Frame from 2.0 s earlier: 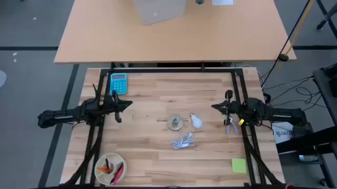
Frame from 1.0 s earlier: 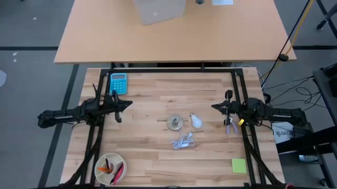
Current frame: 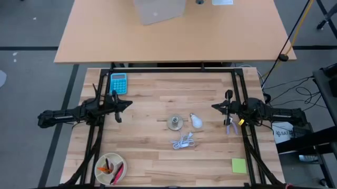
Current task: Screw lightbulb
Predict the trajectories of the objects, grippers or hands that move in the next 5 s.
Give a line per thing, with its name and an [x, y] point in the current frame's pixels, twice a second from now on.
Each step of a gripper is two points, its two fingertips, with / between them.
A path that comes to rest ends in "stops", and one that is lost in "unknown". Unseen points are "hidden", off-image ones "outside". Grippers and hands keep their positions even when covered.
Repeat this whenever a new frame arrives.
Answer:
robot's right gripper: [211, 105]/[211, 105] [219, 103]/[219, 103] [197, 111]/[197, 111] [190, 111]/[190, 111] [188, 105]/[188, 105] [179, 104]/[179, 104] [192, 114]/[192, 114] [200, 127]/[201, 127] [192, 134]/[202, 129] [191, 129]/[201, 124] [191, 125]/[201, 119]

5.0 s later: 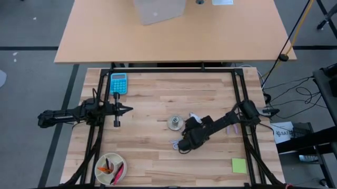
white lightbulb: [195, 119] [189, 118] [183, 119] [178, 120] [177, 120] [176, 121] [176, 119] [176, 119] stops
robot's left gripper: [133, 109]/[133, 109] [133, 109]/[133, 109] [133, 109]/[133, 109] [133, 109]/[133, 109] [133, 109]/[133, 109] [134, 106]/[134, 106] [138, 105]/[138, 105] [142, 104]/[142, 104] [153, 106]/[153, 106] [164, 118]/[164, 118] [171, 120]/[171, 120]
robot's right gripper: [191, 125]/[201, 119] [186, 123]/[193, 116] [186, 120]/[193, 114] [187, 122]/[192, 116] [190, 119]/[193, 111] [183, 115]/[184, 106] [182, 118]/[183, 109] [182, 121]/[182, 112] [182, 121]/[182, 112] [181, 124]/[182, 115] [181, 124]/[181, 116]

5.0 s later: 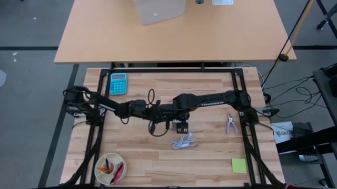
robot's right gripper: [181, 124]/[181, 116] [180, 124]/[180, 116] [180, 124]/[180, 115] [178, 123]/[179, 114] [176, 123]/[177, 114] [176, 123]/[176, 113] [172, 123]/[173, 113] [172, 123]/[173, 114] [171, 123]/[172, 114] stops

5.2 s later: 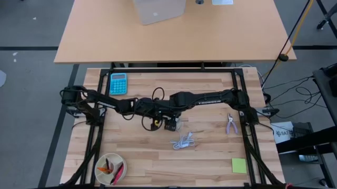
robot's right gripper: [168, 122]/[170, 113] [168, 122]/[171, 112] [169, 122]/[172, 113] [169, 123]/[173, 114] [169, 123]/[174, 115] [169, 123]/[175, 116] [169, 122]/[177, 117] [171, 124]/[180, 119] [172, 124]/[180, 119] [171, 122]/[180, 117] [170, 120]/[179, 114]

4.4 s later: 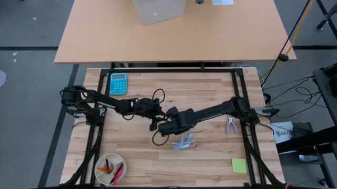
robot's left gripper: [167, 116]/[167, 119] [167, 116]/[167, 119] [167, 116]/[167, 119] [168, 116]/[167, 119] [163, 109]/[163, 113] [161, 103]/[161, 106] [166, 110]/[166, 110] [159, 114]/[159, 114] [159, 115]/[159, 115] [160, 116]/[160, 118] [169, 120]/[169, 121]
robot's right gripper: [171, 123]/[180, 118] [170, 121]/[179, 115] [170, 112]/[179, 105] [181, 114]/[188, 108] [199, 116]/[200, 116] [210, 121]/[210, 121] [201, 129]/[201, 129] [193, 126]/[193, 126] [199, 120]/[199, 120] [192, 121]/[192, 120] [186, 127]/[186, 127]

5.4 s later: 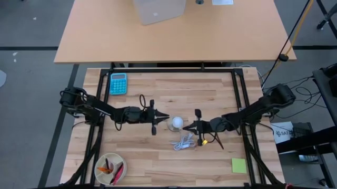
white lightbulb: [177, 122] [179, 120] [180, 118] [181, 115] [203, 109] hidden hidden hidden hidden hidden [186, 108]
robot's right gripper: [183, 128]/[183, 128] [179, 127]/[179, 127] [178, 123]/[178, 123] [178, 123]/[178, 123] [183, 121]/[183, 120] [203, 114]/[205, 106] [210, 117]/[208, 106] [209, 114]/[206, 104] [208, 113]/[206, 105] [202, 107]/[200, 98] [190, 105]/[185, 98]

